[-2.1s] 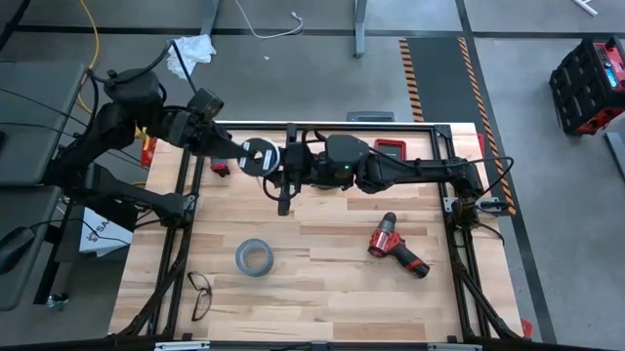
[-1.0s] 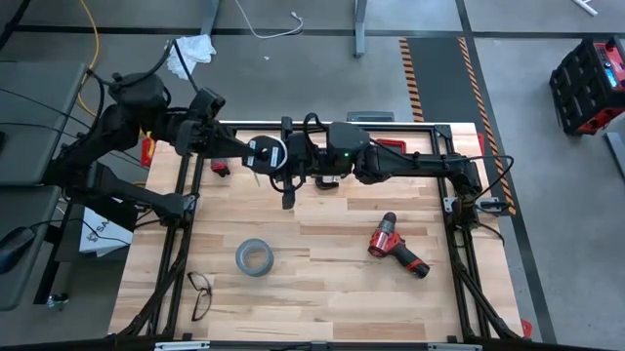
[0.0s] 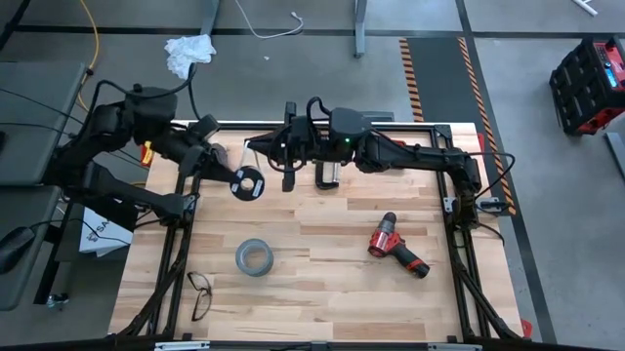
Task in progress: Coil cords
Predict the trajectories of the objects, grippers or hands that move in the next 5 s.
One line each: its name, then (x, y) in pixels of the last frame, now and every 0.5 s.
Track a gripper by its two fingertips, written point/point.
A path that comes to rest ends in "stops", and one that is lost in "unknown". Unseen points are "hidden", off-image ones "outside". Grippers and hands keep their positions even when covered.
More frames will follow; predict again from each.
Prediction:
black spool of white cord: (247, 183) (238, 160) (239, 137) (246, 121) (248, 118) (247, 117) (239, 112) (232, 107) (239, 106) (252, 111) (260, 120)
robot's left gripper: (240, 184)/(240, 184) (231, 168)/(231, 168) (232, 139)/(232, 139) (238, 124)/(238, 124) (244, 127)/(244, 127) (239, 125)/(239, 125) (224, 122)/(224, 122) (223, 122)/(223, 122) (230, 107)/(230, 107) (249, 116)/(249, 116) (263, 127)/(263, 127)
robot's right gripper: (246, 142)/(246, 142) (256, 130)/(256, 130) (262, 131)/(262, 131) (262, 131)/(262, 131) (262, 132)/(262, 132) (262, 135)/(262, 132) (262, 136)/(263, 133) (263, 136)/(263, 135) (263, 141)/(263, 141) (263, 145)/(263, 145) (259, 144)/(259, 144)

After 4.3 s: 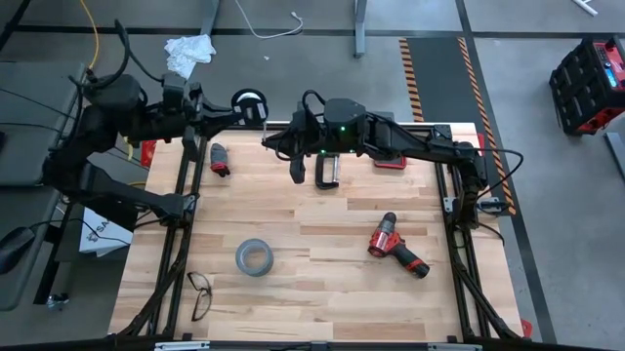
black spool of white cord: (249, 107) (257, 116) (265, 125) (269, 133) (268, 144) (262, 161) (252, 179) (237, 190) (245, 198) (270, 204) (282, 224)
robot's left gripper: (241, 113)/(241, 114) (261, 126)/(261, 126) (261, 131)/(261, 131) (261, 131)/(261, 131) (252, 148)/(252, 148) (252, 177)/(252, 177) (239, 190)/(239, 190) (226, 205)/(226, 205) (226, 172)/(227, 172) (266, 207)/(266, 208) (277, 225)/(277, 225)
robot's right gripper: (264, 143)/(264, 143) (260, 143)/(260, 143) (255, 143)/(255, 143) (253, 143)/(253, 143) (254, 149)/(254, 149) (256, 151)/(256, 151) (253, 152)/(253, 152) (255, 136)/(255, 136) (279, 125)/(279, 125) (330, 153)/(330, 153) (337, 198)/(337, 198)

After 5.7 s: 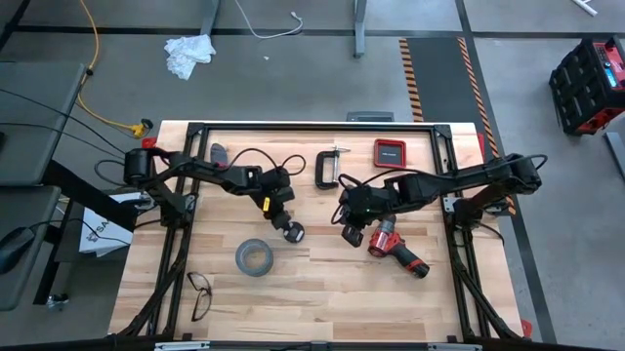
black spool of white cord: (293, 232) (293, 225) (292, 225) (287, 221) (285, 223) stops
robot's left gripper: (286, 229)/(287, 230) (284, 216)/(288, 219) (284, 214)/(288, 218) (282, 202)/(286, 206) (270, 195)/(273, 201) (246, 198)/(247, 206) (273, 207)/(273, 207) (271, 225)/(271, 225) (262, 225)/(262, 225) (257, 239)/(257, 239) (255, 243)/(255, 243)
robot's right gripper: (340, 221)/(340, 221) (340, 221)/(340, 221) (340, 221)/(340, 221) (339, 220)/(339, 220) (339, 219)/(339, 219) (345, 216)/(345, 216) (357, 210)/(357, 210) (358, 192)/(358, 192) (359, 183)/(359, 183) (367, 188)/(367, 188) (374, 185)/(374, 185)

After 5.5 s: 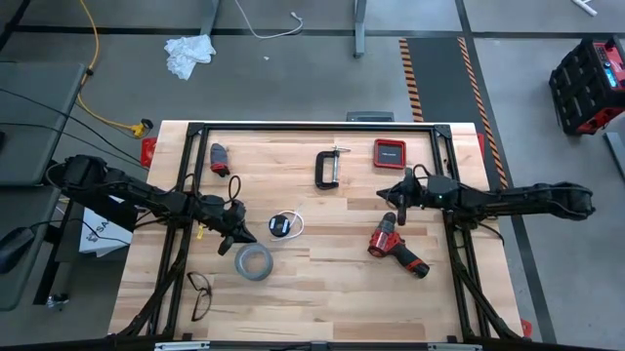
robot's left gripper: (255, 243)/(255, 243) (255, 243)/(255, 243) (255, 243)/(255, 243) (255, 242)/(255, 243) (255, 242)/(255, 243) (248, 233)/(248, 234) (245, 210)/(245, 211) stops
robot's right gripper: (375, 192)/(375, 192) (378, 205)/(378, 205) (387, 206)/(387, 206) stops

